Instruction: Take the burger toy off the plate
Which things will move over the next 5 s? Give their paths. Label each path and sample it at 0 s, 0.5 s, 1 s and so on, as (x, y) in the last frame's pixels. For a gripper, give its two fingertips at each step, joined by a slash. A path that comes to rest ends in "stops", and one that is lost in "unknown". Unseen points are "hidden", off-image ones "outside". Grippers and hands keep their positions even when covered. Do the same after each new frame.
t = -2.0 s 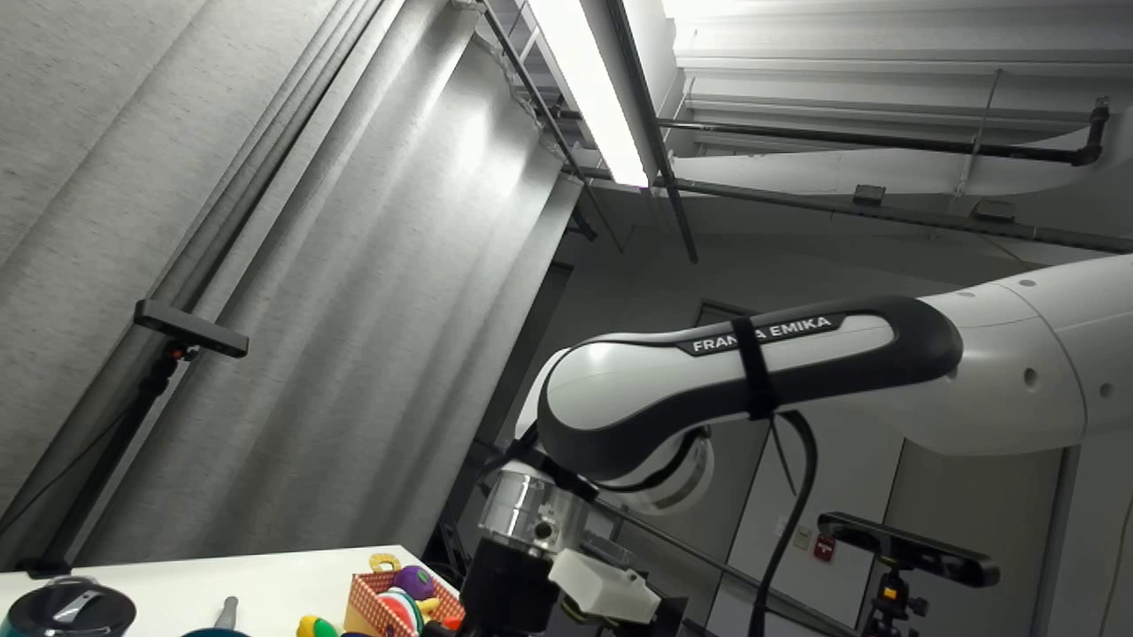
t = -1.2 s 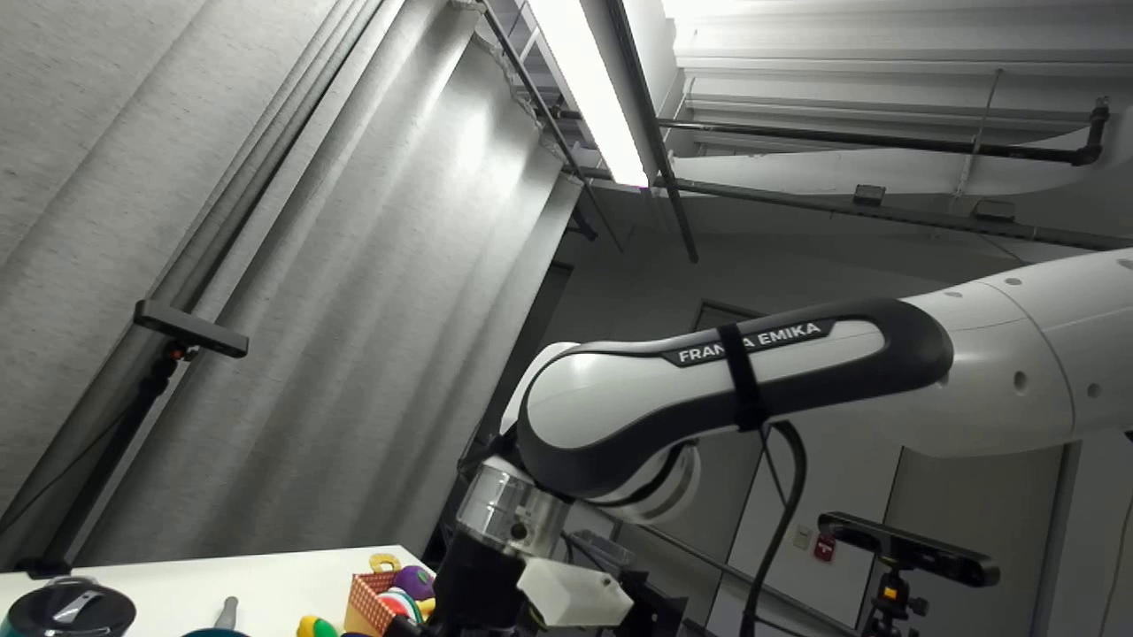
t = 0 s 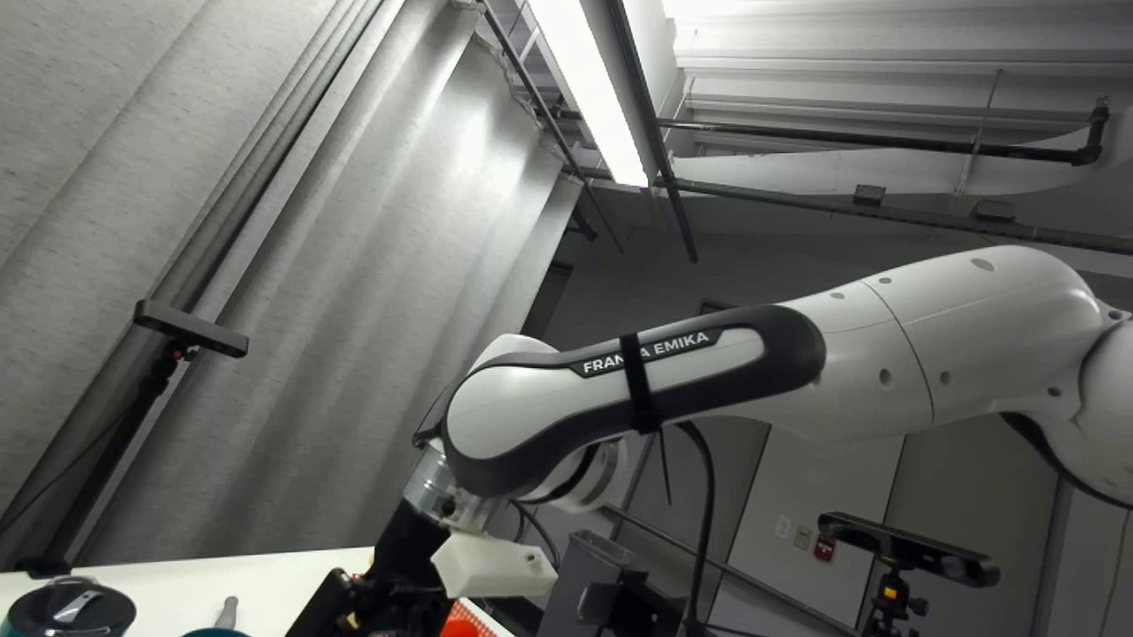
gripper: outside outside outside (335, 634)/outside (329, 629)/(251, 635) (328, 625)/(251, 633) (327, 623)/(250, 630) (327, 624)/(249, 631) (326, 625)/(248, 632) outside outside

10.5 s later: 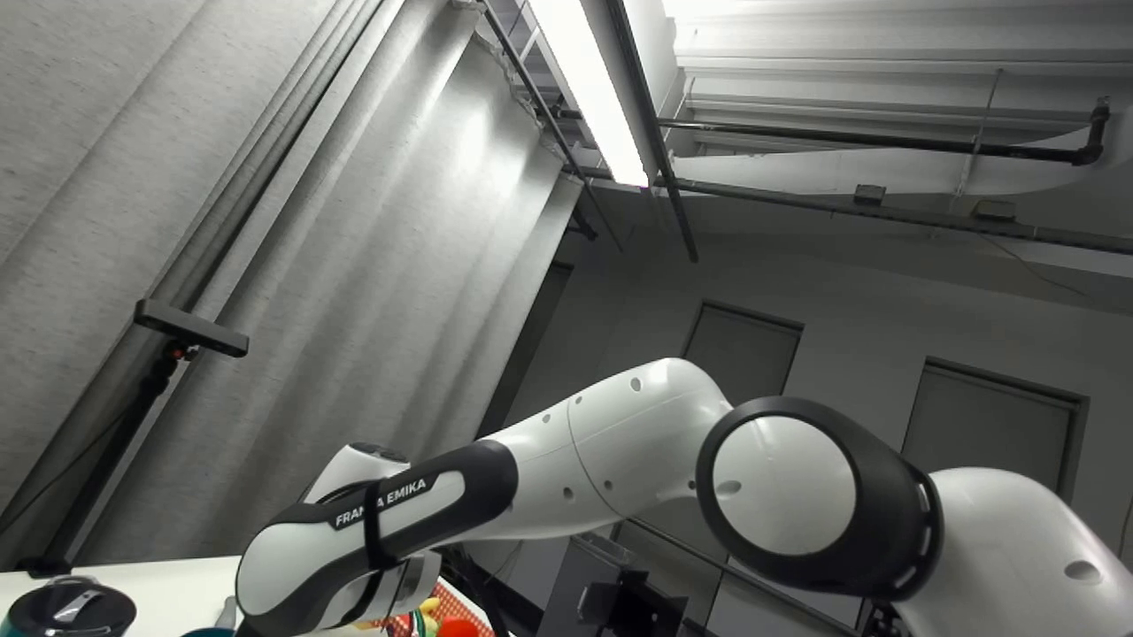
gripper: outside outside outside outside outside outside outside outside (380, 626)/(333, 632) outside outside

